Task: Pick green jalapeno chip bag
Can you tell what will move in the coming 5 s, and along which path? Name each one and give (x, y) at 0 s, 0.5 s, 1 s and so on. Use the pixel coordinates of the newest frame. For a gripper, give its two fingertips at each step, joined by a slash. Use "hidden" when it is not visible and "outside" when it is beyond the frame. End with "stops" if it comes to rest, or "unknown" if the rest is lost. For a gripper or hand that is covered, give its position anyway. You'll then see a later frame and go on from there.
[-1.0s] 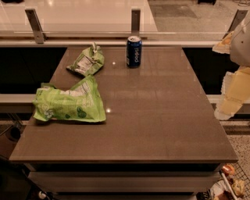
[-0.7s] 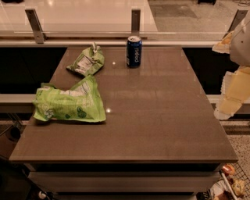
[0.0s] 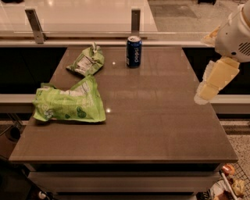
robot gripper with yellow padded fingers: (199, 102)/(202, 41) (177, 95)/(189, 35) (154, 88)/(175, 30) (143, 82)/(164, 29) (131, 76)/(152, 29) (120, 70)/(140, 28) (107, 65)/(126, 28) (97, 67)/(113, 33) (91, 68)/(105, 38) (88, 70)/(100, 42) (84, 74)/(95, 46)

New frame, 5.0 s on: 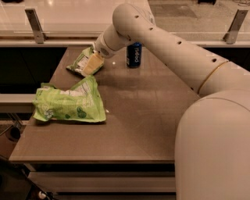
small crumpled green jalapeno chip bag: (87, 61) (86, 62) (82, 62) (80, 62) (78, 62) (78, 62) (78, 62) (78, 60) (77, 59) (76, 55) (76, 50)
robot gripper with yellow padded fingers: (84, 74)/(95, 46) (82, 77)/(92, 51) (80, 76)/(88, 55) (81, 74)/(86, 58) (81, 71)/(84, 61) (81, 71)/(84, 61) (81, 71)/(84, 61) (82, 67)/(85, 58) (81, 66)/(84, 57) (81, 61)/(84, 53) (82, 57)/(84, 48)

